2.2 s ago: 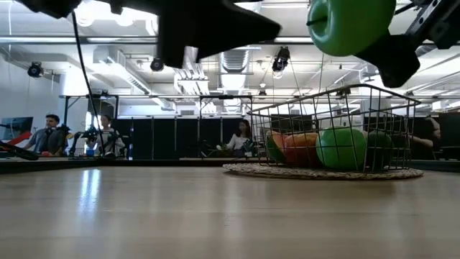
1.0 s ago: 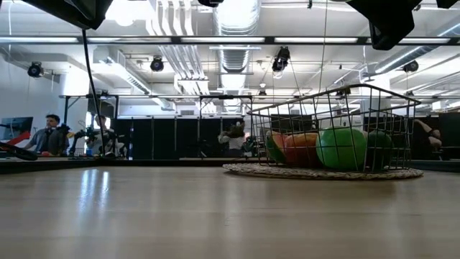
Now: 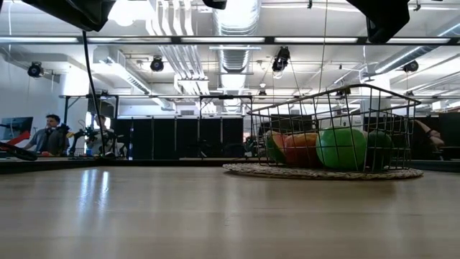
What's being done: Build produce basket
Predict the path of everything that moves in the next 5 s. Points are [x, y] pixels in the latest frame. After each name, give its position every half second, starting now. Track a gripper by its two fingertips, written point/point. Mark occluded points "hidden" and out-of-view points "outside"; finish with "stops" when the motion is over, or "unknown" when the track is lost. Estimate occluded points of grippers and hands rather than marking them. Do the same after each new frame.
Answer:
green apple: hidden hidden [303, 31] [304, 71] [308, 118] [305, 129] stops
robot's left gripper: outside outside [269, 23]/[269, 23] [298, 68]/[298, 68] [299, 106]/[299, 106] [295, 109]/[298, 107] [281, 70]/[284, 67] [244, 31]/[244, 30] [211, 47]/[209, 45] [206, 54]/[205, 52] [206, 54]/[205, 51]
robot's right gripper: outside outside/[327, 13] [377, 9]/[370, 42] [379, 18]/[378, 46] [408, 15]/[396, 51] [415, 9]/[400, 49] [415, 8]/[401, 50] outside/[394, 36] [440, 51]/[419, 90] outside/[455, 159] [457, 152]/[456, 151]

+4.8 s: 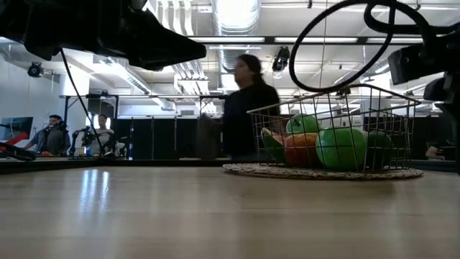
red cherry with stem: hidden [390, 117] [330, 55] [369, 103] [385, 124] [392, 139] [398, 147] stops
robot's right gripper: outside [386, 71]/[386, 71] [336, 26]/[336, 26] [366, 72]/[366, 72] [377, 95]/[377, 95] [376, 112]/[376, 112] [368, 107]/[372, 105] [356, 58]/[359, 62] outside outside outside

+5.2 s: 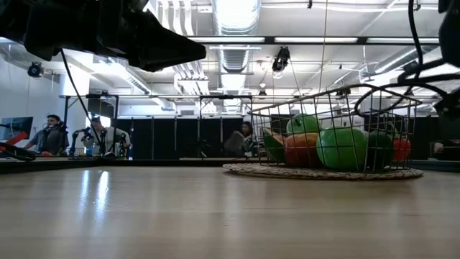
red strawberry: hidden hidden hidden [339, 60] [314, 110] [307, 132] [306, 150] stops
robot's right gripper: outside outside outside [347, 33]/[347, 33] [309, 96]/[309, 96] [300, 109]/[300, 109] [301, 102]/[305, 103] [355, 39]/[355, 43] outside outside outside

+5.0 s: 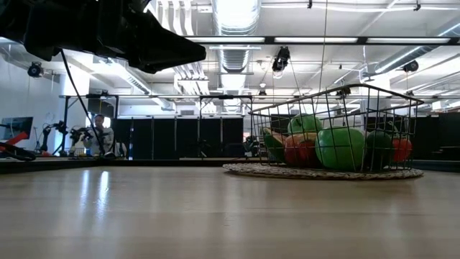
red strawberry: hidden hidden hidden hidden [413, 45] [346, 86] [332, 121] hidden hidden hidden hidden
robot's right gripper: outside outside outside outside outside [336, 59]/[336, 59] [325, 106]/[325, 106] [329, 114]/[330, 114] [329, 87]/[332, 87] [382, 40]/[381, 42] outside

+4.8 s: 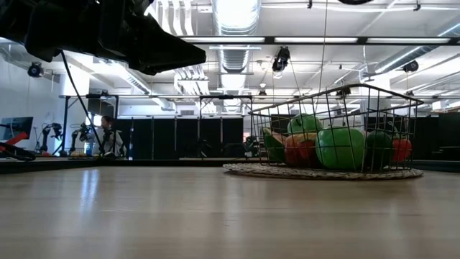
red-orange mango: hidden hidden hidden hidden [458, 52] [345, 39] [335, 92] [357, 111] [359, 114] [360, 116] [361, 118]
robot's right gripper: outside outside outside outside outside [306, 35]/[310, 37] [318, 92]/[316, 89] [341, 114]/[333, 109] [343, 115]/[334, 109] [345, 116]/[335, 109] [345, 104]/[337, 101]

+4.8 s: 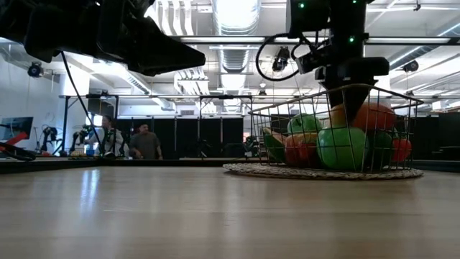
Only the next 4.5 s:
robot's left gripper: [205, 62]/[204, 60] [205, 62]/[204, 60] [205, 62]/[204, 60] [205, 62]/[204, 60] [205, 62]/[204, 60] [206, 58]/[205, 55] [207, 60]/[206, 57] [188, 77]/[189, 74] [141, 72]/[141, 72] [117, 71]/[117, 70]
robot's right gripper: [346, 113]/[336, 108] [348, 90]/[342, 89] [351, 92]/[349, 92] [354, 71]/[354, 71] [364, 32]/[364, 32] [359, 13]/[359, 13] [382, 10]/[382, 10] [376, 42]/[376, 42] [376, 44]/[376, 44] [376, 48]/[376, 48]

